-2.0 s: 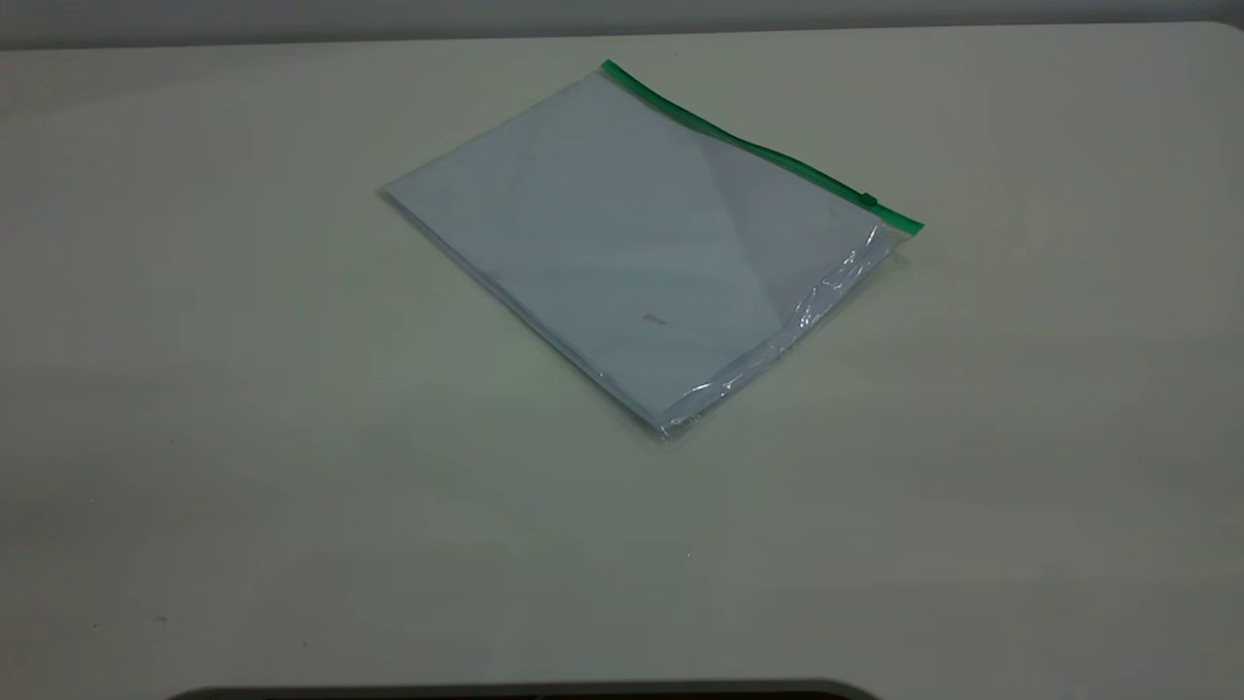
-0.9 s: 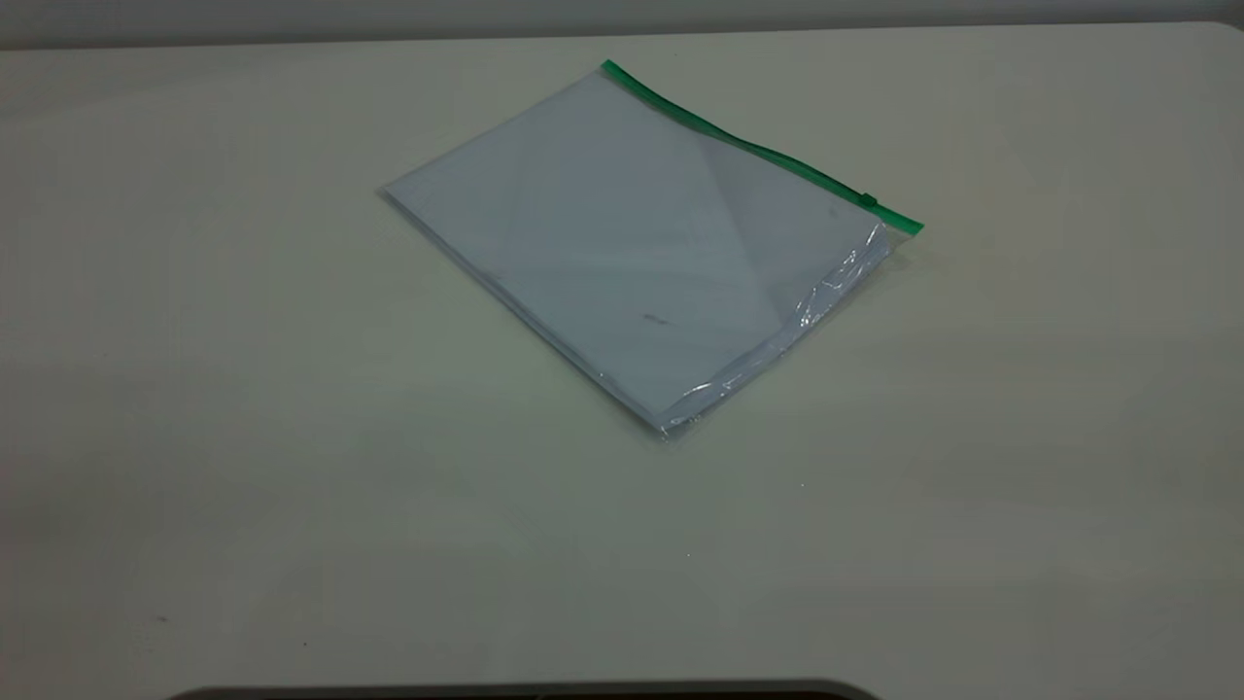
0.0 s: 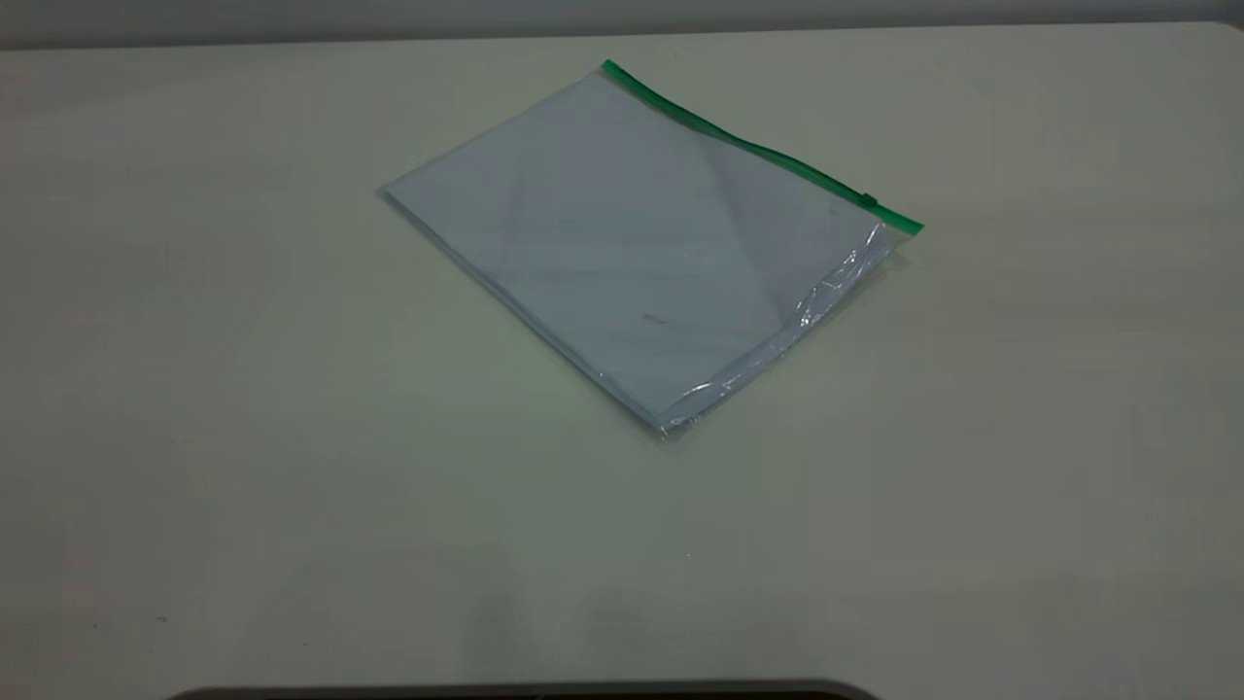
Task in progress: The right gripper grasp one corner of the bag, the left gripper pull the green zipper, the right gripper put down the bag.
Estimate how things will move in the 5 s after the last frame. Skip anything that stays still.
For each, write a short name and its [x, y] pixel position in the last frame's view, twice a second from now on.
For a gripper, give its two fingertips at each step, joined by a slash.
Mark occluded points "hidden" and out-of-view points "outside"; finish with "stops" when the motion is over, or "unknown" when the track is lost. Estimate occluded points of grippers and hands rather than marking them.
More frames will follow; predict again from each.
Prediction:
clear bag with green zipper: [643, 241] [643, 241] [643, 241] [643, 241] [643, 241] [643, 241] [643, 241] [638, 237] [609, 223] [476, 291] [381, 247]
robot's left gripper: outside outside outside outside outside outside outside outside outside outside outside/[441, 4]
robot's right gripper: outside outside [1087, 127]/[1176, 135] [890, 154]/[948, 169] [908, 187]/[949, 212] [885, 219]/[924, 240] [853, 211]/[886, 234] [829, 218]/[834, 221] [763, 160]/[764, 161] [621, 164]/[622, 163] [508, 70]/[509, 71]

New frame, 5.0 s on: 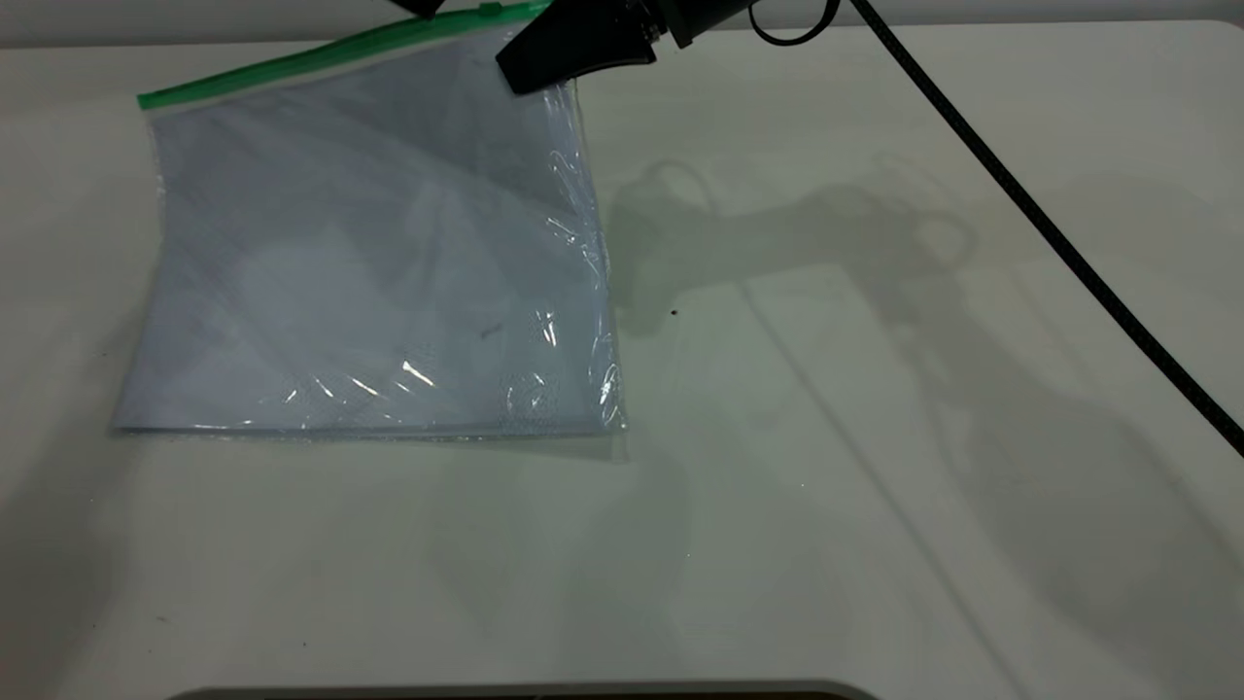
clear bag with green zipper: [373, 243] [376, 246] [379, 247] [387, 247] [415, 239] [481, 212] [536, 203] [579, 225] [625, 274] stops
robot's left gripper: outside outside/[468, 6] [470, 5]/[486, 27] [480, 20]/[485, 26] [477, 19]/[479, 21] [425, 44]/[427, 46] [313, 65]/[315, 68] [281, 83]/[283, 85] [283, 62]/[306, 72] outside outside
robot's right gripper: [508, 70]/[509, 70] [486, 78]/[487, 78] [481, 79]/[482, 79] [484, 79]/[485, 79] [512, 58]/[513, 59] [638, 1]/[639, 2] outside [752, 10]/[754, 11] [780, 37]/[809, 49] outside outside

